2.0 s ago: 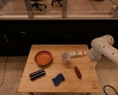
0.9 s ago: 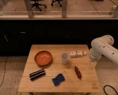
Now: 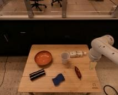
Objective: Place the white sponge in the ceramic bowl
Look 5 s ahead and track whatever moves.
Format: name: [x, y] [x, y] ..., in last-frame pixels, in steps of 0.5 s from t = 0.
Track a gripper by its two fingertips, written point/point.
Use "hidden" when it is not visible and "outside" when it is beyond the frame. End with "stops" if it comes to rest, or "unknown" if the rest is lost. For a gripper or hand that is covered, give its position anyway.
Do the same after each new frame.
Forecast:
robot's right gripper: [91, 68]/[88, 55] [91, 68]/[88, 55] [90, 68]/[87, 55] [83, 69]/[79, 56] [78, 71]/[74, 58] [76, 73]/[71, 60] [73, 75]/[67, 63] [70, 77]/[63, 65] [67, 79]/[60, 68] [66, 81]/[58, 71] [66, 82]/[58, 72]

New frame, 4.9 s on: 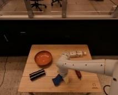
blue and white sponge: [58, 80] [58, 80] [58, 80] [58, 80] [58, 80] [59, 81] [59, 80] [59, 77] [57, 72] [55, 69] [53, 66]
robot's right gripper: [66, 82]/[58, 72] [65, 83]/[57, 73] [66, 83]/[58, 73] [65, 83]/[58, 73] [64, 82]/[58, 74] [62, 79]/[60, 77] [62, 78]/[61, 77] [61, 73]/[60, 72] [59, 68]/[58, 68] [57, 65]/[57, 65] [55, 63]/[54, 62]

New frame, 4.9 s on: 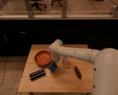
blue and white sponge: [53, 67] [52, 64] [51, 62] [49, 60] [49, 59] [48, 58] [48, 58] [48, 57] [48, 56] stops
robot's right gripper: [55, 63]/[55, 63] [53, 60]/[53, 60] [51, 58]/[51, 57] [50, 57]/[50, 56] [50, 56]/[50, 55] [50, 55]/[49, 55] [50, 54]/[49, 54] [49, 54]/[49, 53] [49, 53]/[49, 53] stops

